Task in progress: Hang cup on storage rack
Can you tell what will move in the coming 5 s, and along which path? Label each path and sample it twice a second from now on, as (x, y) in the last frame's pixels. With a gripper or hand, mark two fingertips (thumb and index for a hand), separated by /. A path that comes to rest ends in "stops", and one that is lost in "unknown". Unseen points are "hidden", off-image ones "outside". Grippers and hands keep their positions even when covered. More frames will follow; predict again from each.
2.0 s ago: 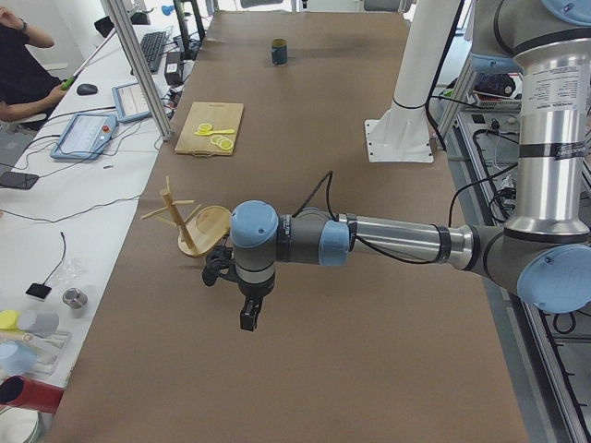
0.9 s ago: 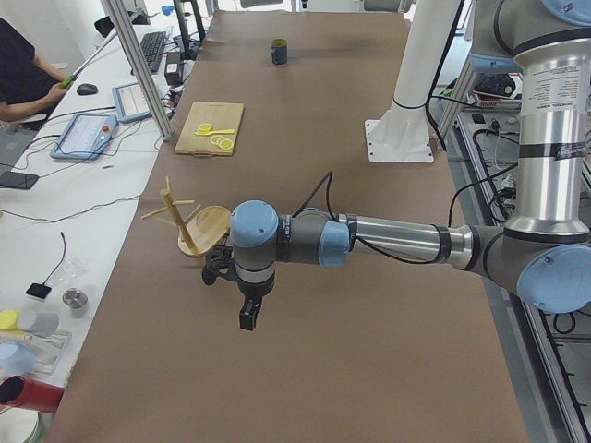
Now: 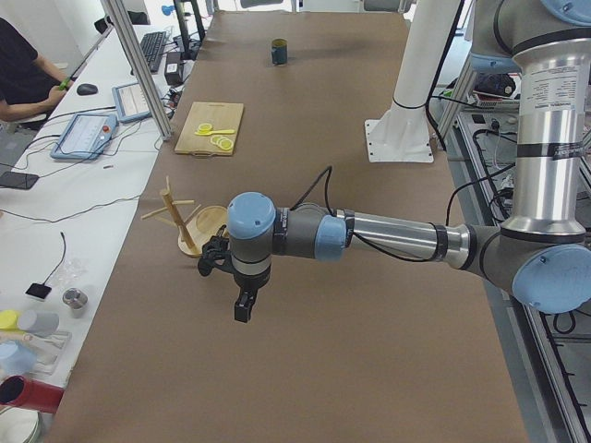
dark teal cup: (279, 52) (279, 52) (279, 52) (279, 52) (279, 52) (268, 52) (257, 52) (258, 79) (265, 118) (273, 126) (279, 131)
hand on the left: (61, 87)/(66, 90) (62, 90)/(66, 94) (63, 94)/(66, 97) (62, 96)/(65, 99) (61, 99)/(64, 101) outside outside outside outside outside outside
hand on the right: (67, 84)/(73, 84) outside outside outside outside outside (66, 87)/(69, 90) (75, 76)/(79, 77) (90, 60)/(94, 57) stops
robot's left gripper: (246, 317)/(258, 284) (249, 310)/(261, 277) (248, 306)/(260, 274) (247, 305)/(259, 273) (247, 306)/(259, 273) (248, 307)/(259, 275) (251, 306)/(262, 273) stops
robot's right gripper: (301, 8)/(302, 1) (289, 11)/(291, 4) (279, 31)/(283, 24) (280, 41)/(284, 34) (282, 45)/(284, 40) (279, 43)/(279, 43) (262, 37)/(262, 37) (258, 72)/(258, 72) (264, 109)/(263, 109) (273, 120)/(273, 120) (278, 120)/(278, 119)

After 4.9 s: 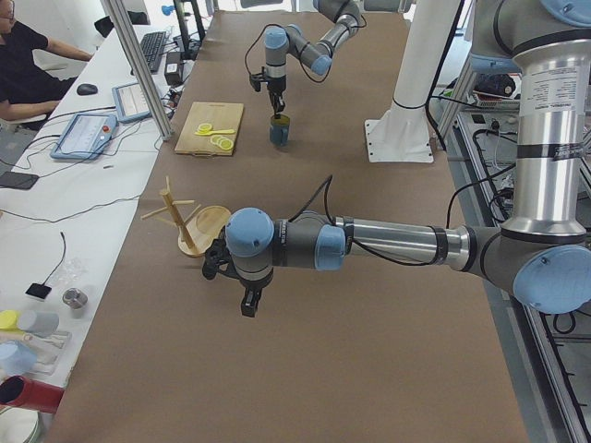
dark teal cup: (279, 130) (280, 132) (281, 133) (282, 134) (282, 134) hidden hidden hidden hidden hidden (279, 116)
hand on the right: (90, 59)/(95, 56) (85, 65)/(89, 64) (79, 71)/(84, 71) outside outside outside outside outside outside outside outside
robot's left gripper: (253, 307)/(263, 274) (253, 308)/(263, 275) (245, 279)/(255, 247) (239, 219)/(259, 195) (239, 187)/(264, 173) (258, 168)/(280, 159) (269, 151)/(290, 144) (276, 142)/(297, 137) (276, 142)/(294, 137) (283, 147)/(288, 144) (286, 132)/(290, 130)
robot's right gripper: (277, 120)/(276, 120) (283, 123)/(282, 121) (288, 120)/(280, 111) (269, 95)/(265, 88) (254, 73)/(253, 66) (251, 67)/(251, 60) (249, 70)/(249, 63) stops

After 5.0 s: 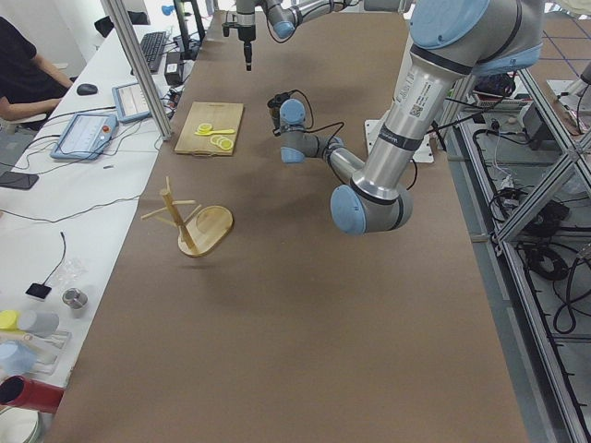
dark teal cup: (279, 116) (253, 94) (226, 84) (213, 97) (207, 116) (201, 134) (193, 144) (186, 150) (179, 152) (172, 154) (169, 157)
robot's left gripper: (286, 130)/(290, 128) (270, 109)/(273, 106) (240, 99)/(243, 94) (219, 102)/(220, 96) (219, 113)/(219, 107) (220, 131)/(218, 126) (211, 142)/(209, 139) (204, 139)/(202, 136) (198, 140)/(196, 137) (190, 144)/(187, 141) (185, 145)/(182, 142)

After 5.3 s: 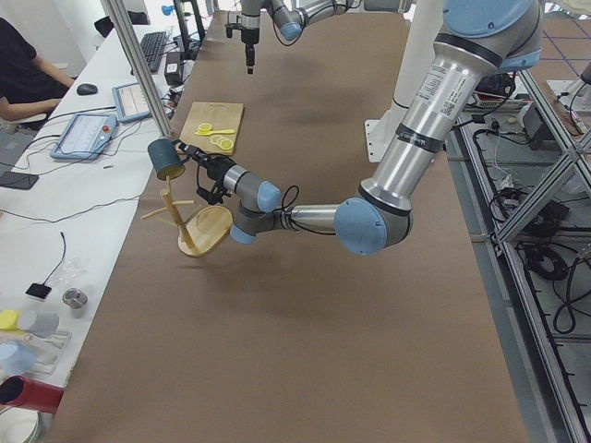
dark teal cup: (166, 159) (169, 166) (171, 174) (174, 180) (173, 183) (172, 185) stops
robot's left gripper: (184, 148)/(181, 145) (185, 155)/(182, 152) (188, 167)/(185, 164) (190, 168)/(187, 165) (191, 169)/(186, 165) (196, 171)/(185, 162) (205, 168)/(192, 157) (224, 168)/(213, 156) (235, 163)/(231, 142) (217, 158)/(222, 126) (182, 191)/(190, 153)
robot's right gripper: (250, 75)/(248, 67) (251, 77)/(249, 69) (251, 79)/(249, 70) (251, 79)/(250, 70) (252, 79)/(250, 70) (252, 78)/(250, 70) (253, 76)/(251, 68) (252, 66)/(252, 58) (256, 45)/(259, 38) (266, 33)/(269, 25) (272, 29)/(274, 20)

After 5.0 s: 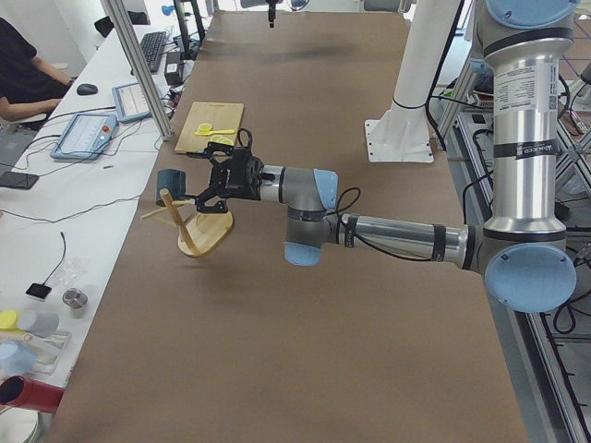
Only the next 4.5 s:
robot's left gripper: (181, 193)/(188, 156) (151, 246)/(159, 209) (166, 296)/(175, 260) (208, 307)/(217, 275) (237, 323)/(246, 292) (243, 330)/(251, 299) (244, 323)/(252, 291) (248, 314)/(256, 282) stops
robot's right gripper: (272, 29)/(274, 20) (280, 25)/(282, 17) (282, 24)/(284, 15) (280, 23)/(282, 15) (280, 24)/(282, 15) (280, 20)/(282, 13) (282, 15)/(285, 8) stops

